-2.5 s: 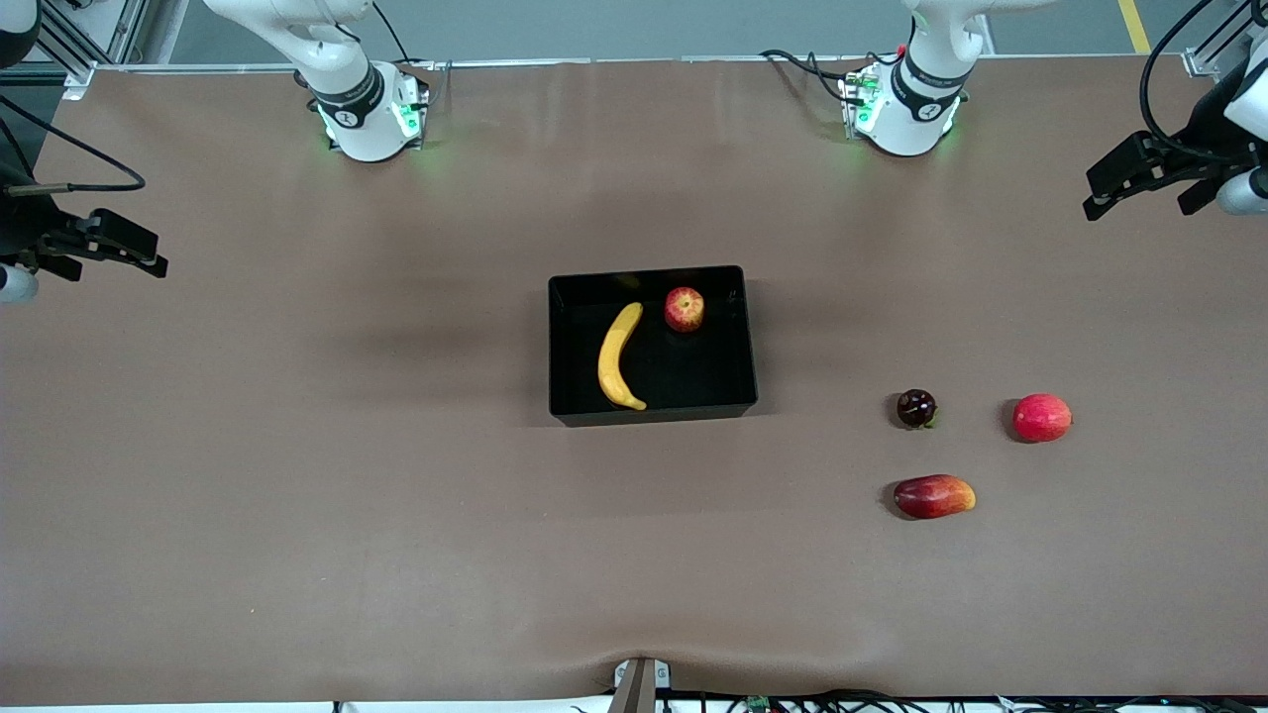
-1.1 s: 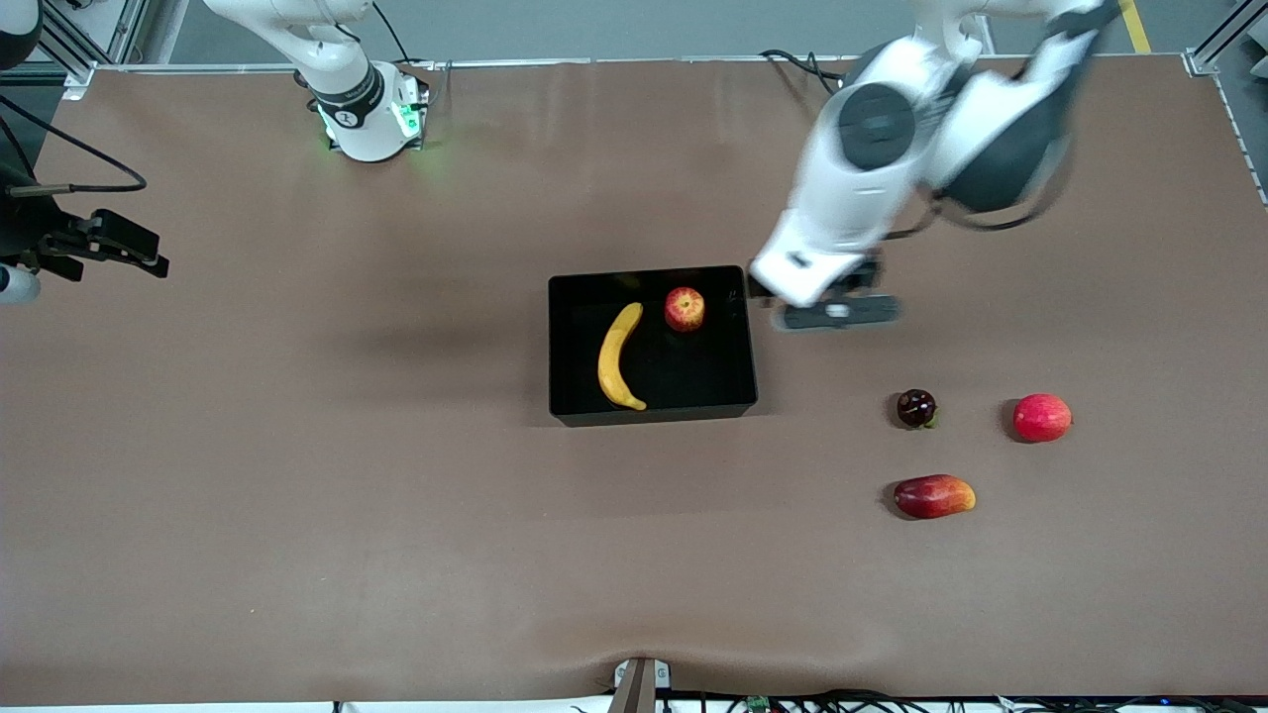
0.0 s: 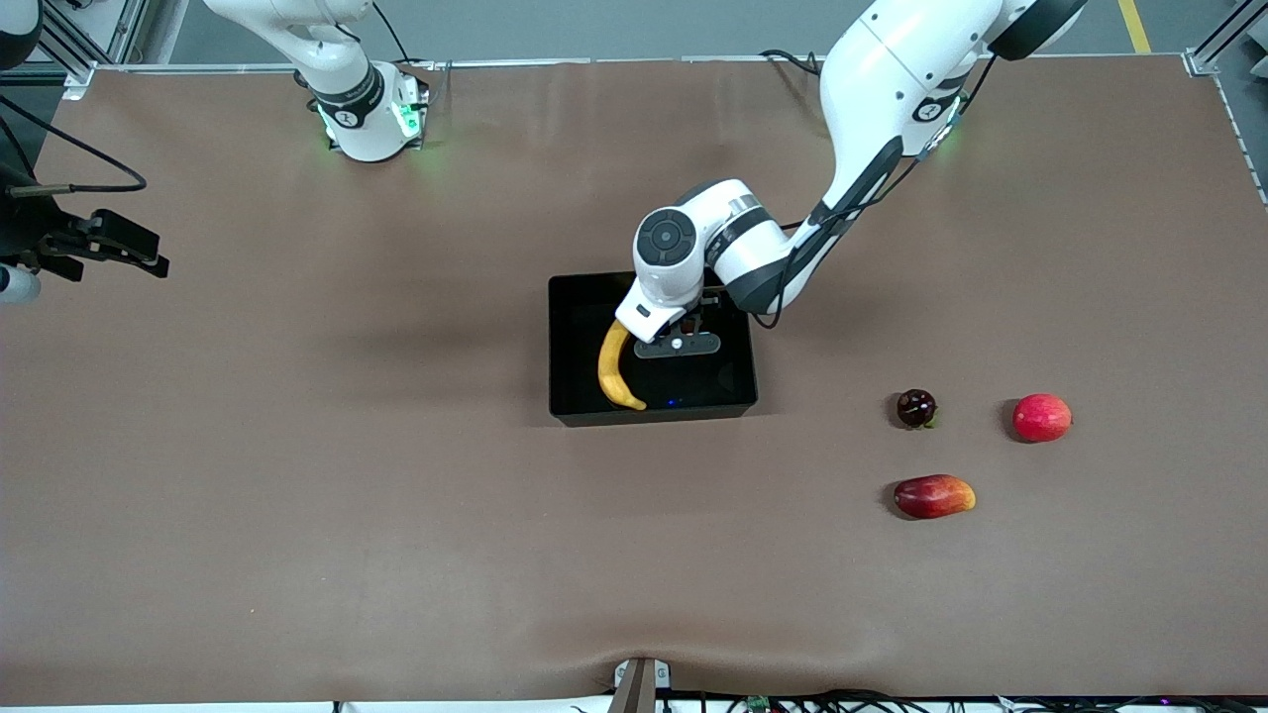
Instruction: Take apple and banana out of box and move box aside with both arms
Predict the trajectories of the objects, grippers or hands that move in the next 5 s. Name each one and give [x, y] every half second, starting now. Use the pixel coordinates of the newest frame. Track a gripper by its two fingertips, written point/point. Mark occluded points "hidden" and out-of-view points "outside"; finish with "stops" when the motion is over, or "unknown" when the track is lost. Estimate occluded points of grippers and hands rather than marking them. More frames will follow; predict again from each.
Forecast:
red-yellow apple: hidden [684, 309] [685, 309] [768, 336] [855, 382] [944, 430] [1010, 469] [1018, 483] [1022, 491] stops
robot's left gripper: [650, 323]/[701, 319] [656, 315]/[702, 309] [669, 318]/[706, 311] [722, 346]/[768, 339] [820, 382]/[870, 378] [949, 426]/[1001, 429] [996, 471]/[1042, 484] [1009, 486]/[1052, 500] [1006, 488]/[1055, 504] [1005, 489]/[1072, 504] [877, 447]/[942, 456]

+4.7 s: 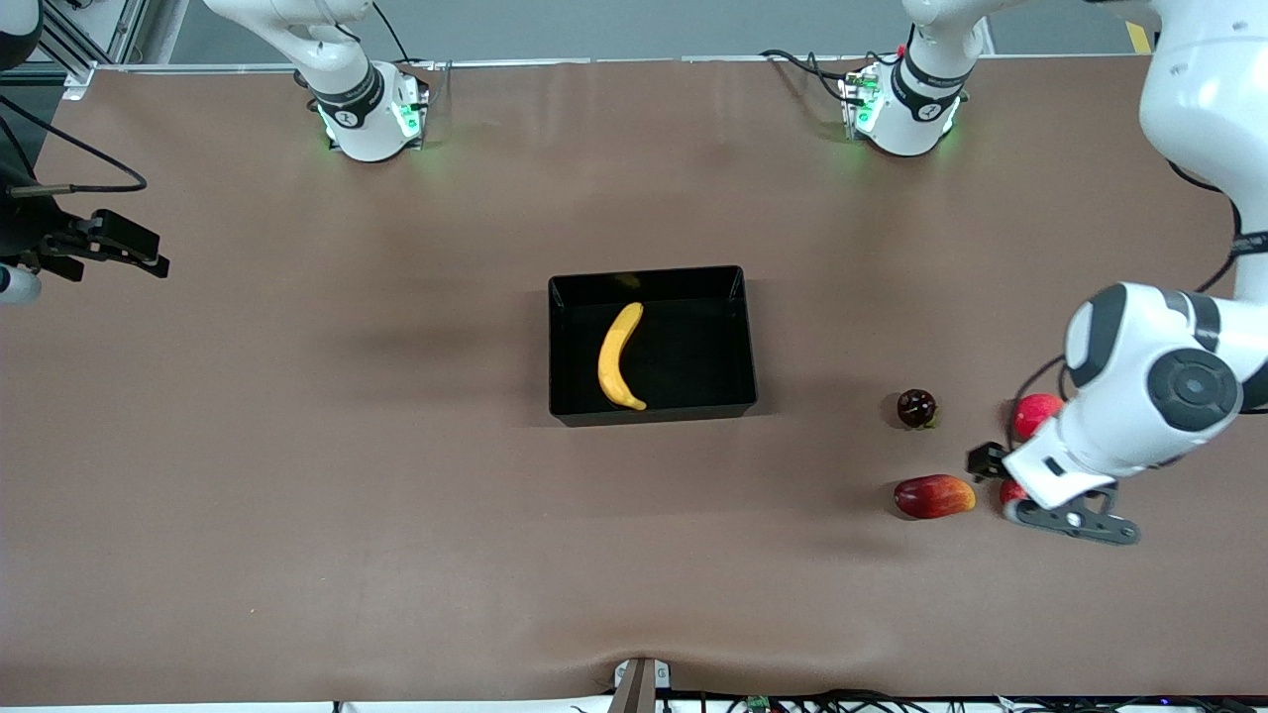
yellow banana: [618, 356] [618, 356] [618, 356] [618, 356] [618, 356] [618, 356] [619, 356] [622, 356] [624, 358] [633, 364] [680, 387]
robot's left gripper: [978, 477]/[1045, 490] [822, 432]/[885, 437] [690, 376]/[750, 376] [634, 353]/[691, 347] [598, 361]/[652, 356] [595, 375]/[647, 368] [595, 372]/[645, 368] [597, 373]/[639, 371] [602, 374]/[623, 374] [607, 377]/[628, 378] [638, 401]/[661, 401]

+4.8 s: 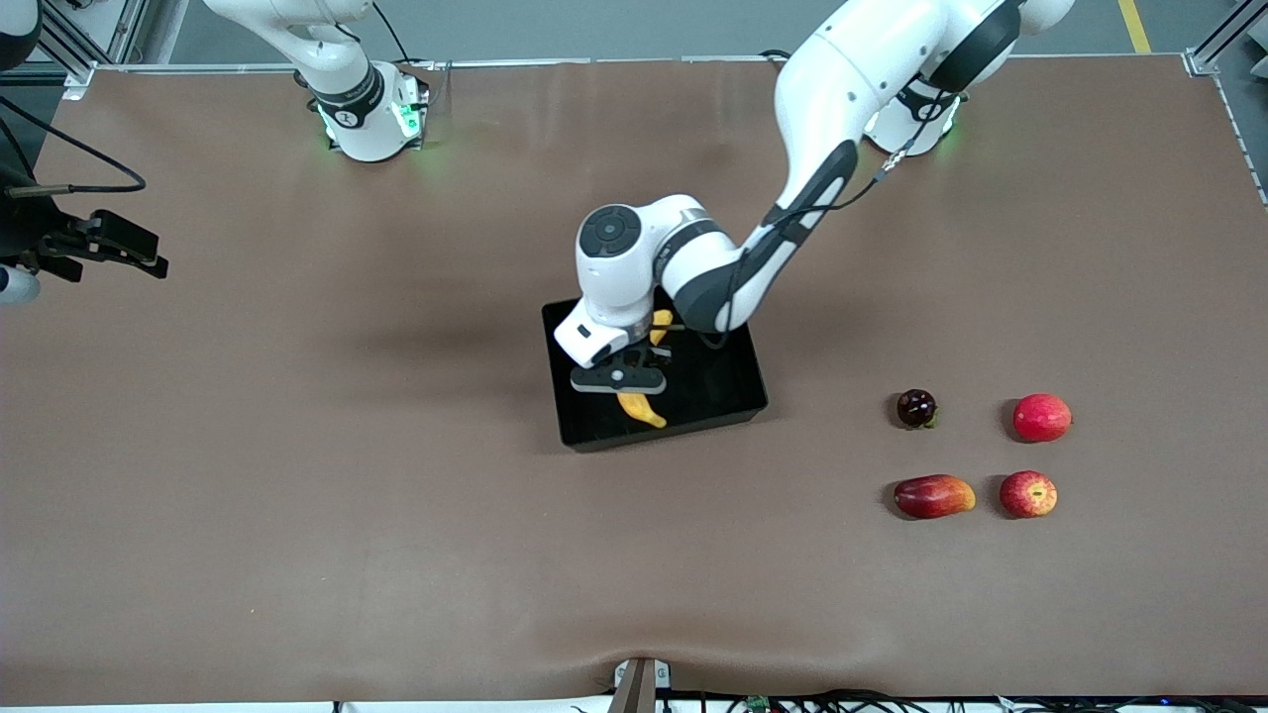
yellow banana: [640, 368] [743, 416] [904, 449] [958, 441] [988, 432] [985, 423] stops
black box: [654, 364] [656, 368] [656, 368] [656, 368] [656, 368] [656, 368] [656, 368] [656, 368] [613, 372] [562, 377] [497, 381]
robot's left gripper: [616, 382]/[639, 383] [708, 417]/[734, 418] [864, 438]/[892, 443] [953, 439]/[977, 447] [959, 422]/[981, 429] [949, 419]/[971, 427] [951, 419]/[982, 430] [955, 415]/[1011, 435] [975, 402]/[1042, 422] [1008, 400]/[1083, 411] [1059, 389]/[1143, 396]
robot's right gripper: [82, 274]/[162, 270] [94, 280]/[171, 276] [117, 295]/[192, 290] [239, 315]/[306, 303] [410, 340]/[473, 333] [502, 386]/[559, 377] [525, 405]/[579, 396] [546, 398]/[580, 391] [565, 390]/[568, 389] [510, 383]/[514, 383] [350, 385]/[354, 385]

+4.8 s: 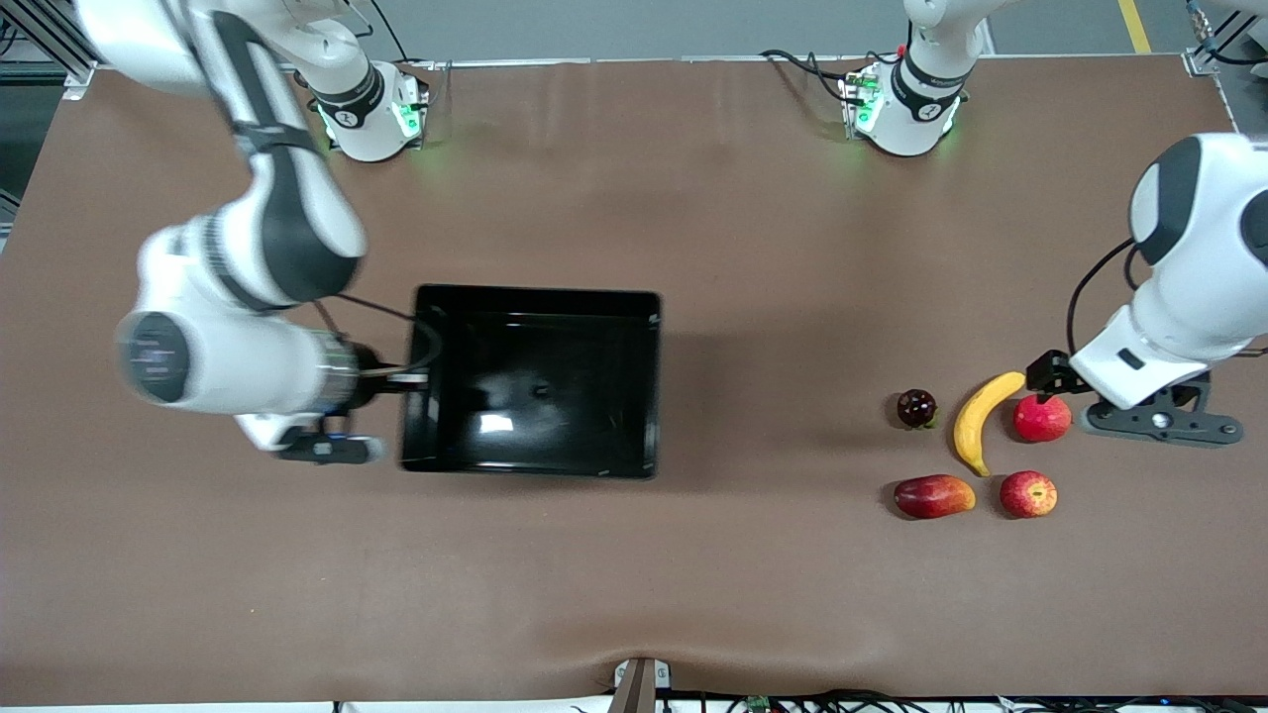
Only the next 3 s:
black box: [531, 380] [445, 383] [358, 386] [284, 388] stops
robot's left gripper: [1043, 398]/[1124, 406] [1077, 367]/[1164, 365] [1089, 305]/[1180, 301] [1092, 255]/[1184, 252] [1106, 209]/[1194, 206] [1095, 204]/[1182, 201] [1088, 210]/[1174, 204]
robot's right gripper: [415, 382]/[419, 382] [256, 390]/[260, 390] [185, 391]/[188, 391] [189, 386]/[196, 387] [151, 405]/[197, 401] [101, 437]/[171, 420] [72, 308]/[148, 296]

